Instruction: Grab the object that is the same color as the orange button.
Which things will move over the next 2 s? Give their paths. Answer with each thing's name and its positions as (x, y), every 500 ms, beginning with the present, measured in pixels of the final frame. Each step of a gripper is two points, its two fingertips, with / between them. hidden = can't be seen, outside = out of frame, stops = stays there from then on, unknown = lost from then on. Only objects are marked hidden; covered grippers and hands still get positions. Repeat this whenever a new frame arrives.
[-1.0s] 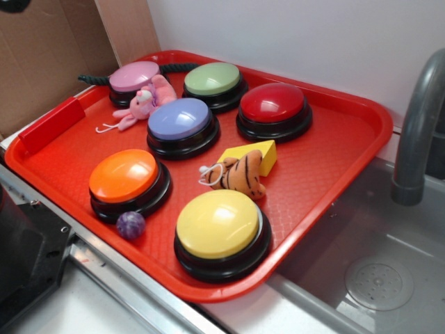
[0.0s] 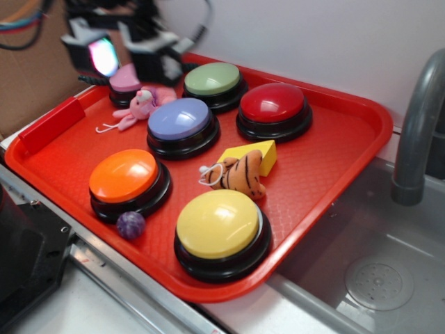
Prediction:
orange striped plush tiger: (238, 175) (241, 177) (250, 181) (254, 181) (254, 181)
robot's right gripper: (109, 76)/(160, 81) (173, 140)/(230, 147) (213, 176)/(271, 177) (224, 178)/(272, 179) (229, 179)/(270, 179)

